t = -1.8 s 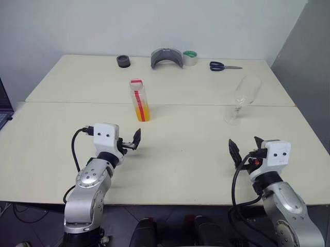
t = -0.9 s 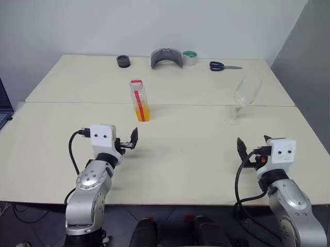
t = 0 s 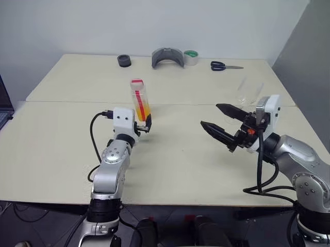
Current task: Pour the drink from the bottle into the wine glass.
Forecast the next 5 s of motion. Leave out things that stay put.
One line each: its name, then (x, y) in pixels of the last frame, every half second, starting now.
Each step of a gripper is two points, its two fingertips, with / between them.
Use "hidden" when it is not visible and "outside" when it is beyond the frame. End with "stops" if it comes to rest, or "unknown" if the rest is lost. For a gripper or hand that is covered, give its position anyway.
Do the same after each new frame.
clear bottle with red stripe: (140, 101) (140, 101) (140, 101) (140, 101) (141, 101) (145, 101) (166, 107) (187, 113) (192, 117) (191, 118) (186, 122)
white bottle cap with red stripe: (136, 83) (136, 83) (136, 83) (136, 83) (138, 83) (143, 83) (166, 87) (190, 93) (196, 97) (195, 98) (189, 98)
left gripper: (125, 112)/(151, 114) (125, 105)/(151, 105) (127, 98)/(152, 98) (129, 92)/(154, 92) (132, 89)/(153, 89) (136, 88)/(152, 89) (162, 92)/(177, 97) (187, 101)/(199, 110) (194, 105)/(204, 115) (194, 105)/(205, 114) (195, 107)/(202, 118)
right gripper: (200, 121)/(216, 104) (198, 120)/(214, 104) (197, 117)/(213, 102) (197, 115)/(214, 100) (198, 113)/(216, 99) (199, 112)/(217, 99) (195, 105)/(213, 91) (186, 99)/(203, 84) (182, 99)/(197, 87) (184, 99)/(194, 89) (176, 102)/(181, 88)

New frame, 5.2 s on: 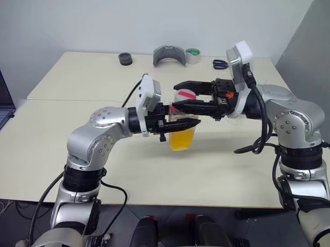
clear bottle with red stripe: (183, 123) (178, 117) (184, 112) (184, 113) (185, 119) (178, 122) (179, 117) (180, 113) (181, 114) (181, 115) (173, 116)
white bottle cap with red stripe: (185, 97) (180, 94) (187, 88) (188, 89) (188, 94) (182, 99) (183, 94) (184, 90) (183, 89) (181, 89) (175, 92)
left gripper: (195, 108)/(201, 121) (187, 100)/(194, 112) (188, 97)/(198, 108) (190, 98)/(200, 109) (196, 104)/(203, 116) (191, 108)/(196, 121) (189, 102)/(196, 114) (189, 98)/(197, 110) (191, 99)/(199, 111) (194, 101)/(201, 114) (184, 101)/(190, 114)
right gripper: (172, 104)/(173, 87) (178, 94)/(194, 78) (170, 88)/(188, 77) (175, 84)/(185, 77) (180, 94)/(186, 81) (192, 109)/(198, 88) (184, 100)/(196, 84) (174, 90)/(188, 80) (174, 90)/(181, 79) (174, 91)/(175, 76) (186, 100)/(196, 79)

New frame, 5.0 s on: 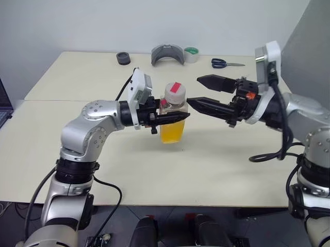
clear bottle with red stripe: (173, 116) (181, 109) (182, 109) (182, 108) (181, 107) (181, 107) (181, 106) (180, 106) (180, 105) (147, 91) (101, 86)
white bottle cap with red stripe: (175, 92) (183, 86) (185, 85) (184, 84) (182, 82) (183, 82) (183, 83) hidden hidden hidden (110, 65)
left gripper: (184, 101)/(190, 114) (188, 94)/(197, 106) (189, 94)/(199, 106) (189, 93)/(199, 104) (189, 91)/(198, 102) (189, 91)/(198, 102) (188, 91)/(198, 102) (187, 91)/(197, 101) (186, 90)/(196, 101) (143, 76)/(159, 80) (90, 74)/(107, 73)
right gripper: (186, 100)/(196, 79) (173, 81)/(194, 64) (176, 85)/(196, 67) (183, 85)/(203, 67) (192, 82)/(211, 64) (189, 90)/(208, 72) (188, 91)/(205, 72) (185, 91)/(203, 72) (183, 90)/(200, 72) (187, 101)/(203, 83) (170, 127)/(178, 99)

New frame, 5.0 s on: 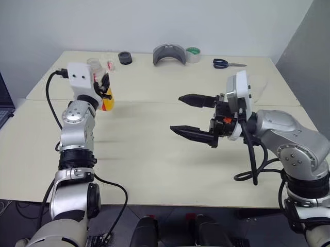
clear bottle with red stripe: (101, 86) (108, 100) (107, 102) (107, 102) (107, 102) (105, 103) (104, 103) stops
white bottle cap with red stripe: (110, 65) (87, 52) (68, 50) (71, 52) (71, 52) (70, 56) (67, 56) (67, 56) (67, 56) (64, 56) (62, 56)
wine glass: (243, 99) (243, 99) (243, 99) (243, 99) (243, 99) (242, 97) (240, 97) (240, 97) (240, 97) (237, 96) (200, 91)
left gripper: (90, 74)/(107, 73) (97, 87)/(114, 87) (94, 93)/(120, 97) (91, 102)/(120, 104) (87, 118)/(117, 120) (152, 128)/(169, 143) (162, 126)/(174, 147) (162, 124)/(174, 146) (164, 124)/(175, 146) (163, 124)/(174, 146) (135, 142)/(152, 158)
right gripper: (170, 127)/(178, 99) (166, 127)/(174, 98) (165, 125)/(174, 98) (167, 127)/(176, 101) (182, 135)/(193, 112) (214, 144)/(233, 135) (223, 121)/(245, 118) (226, 111)/(248, 109) (224, 107)/(245, 105) (226, 107)/(235, 105) (190, 106)/(196, 103)

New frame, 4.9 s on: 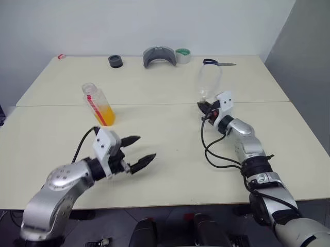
clear bottle with red stripe: (101, 104) (104, 103) (101, 104) (104, 103) (104, 103) (105, 102) (105, 102) (105, 102) (105, 102) (108, 102) (112, 96)
white bottle cap with red stripe: (61, 57) (67, 56) (63, 57) (68, 55) (67, 54) (67, 53) (69, 52) stops
wine glass: (208, 89) (166, 102) (166, 113) (170, 112) stops
left gripper: (141, 137)/(157, 153) (111, 164)/(134, 175) (104, 173)/(127, 184) (97, 167)/(120, 178) (79, 129)/(105, 135) (79, 101)/(107, 105) (77, 91)/(108, 93) (76, 99)/(106, 100) (85, 95)/(112, 100) (98, 95)/(119, 100) (106, 90)/(123, 96)
right gripper: (197, 103)/(203, 101) (160, 117)/(165, 114) (161, 126)/(168, 122) (168, 137)/(181, 123) (192, 150)/(201, 128) (200, 148)/(209, 123) (199, 142)/(209, 118) (199, 140)/(209, 116) (198, 139)/(209, 115) (197, 135)/(209, 113) (194, 128)/(207, 106)

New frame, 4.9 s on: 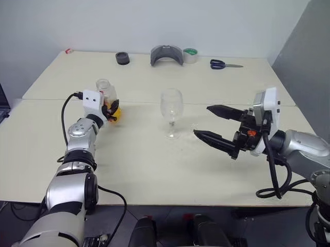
clear bottle with red stripe: (108, 101) (127, 78) (140, 62) (150, 66) (150, 69) (151, 72) (150, 68) (150, 66) stops
left gripper: (102, 94)/(119, 99) (124, 71)/(138, 80) (143, 55)/(154, 67) (157, 57)/(156, 74) (159, 59)/(154, 75) (160, 61)/(152, 76) (160, 59)/(149, 74) (159, 56)/(148, 71) (159, 54)/(151, 70) (160, 53)/(154, 70) (159, 54)/(157, 70)
right gripper: (193, 130)/(206, 108) (195, 121)/(211, 99) (221, 132)/(239, 114) (211, 134)/(232, 116) (210, 133)/(230, 116) (209, 132)/(229, 115) (208, 132)/(228, 115) (207, 131)/(227, 114) (206, 130)/(227, 113) (205, 130)/(225, 113) (204, 130)/(223, 112)

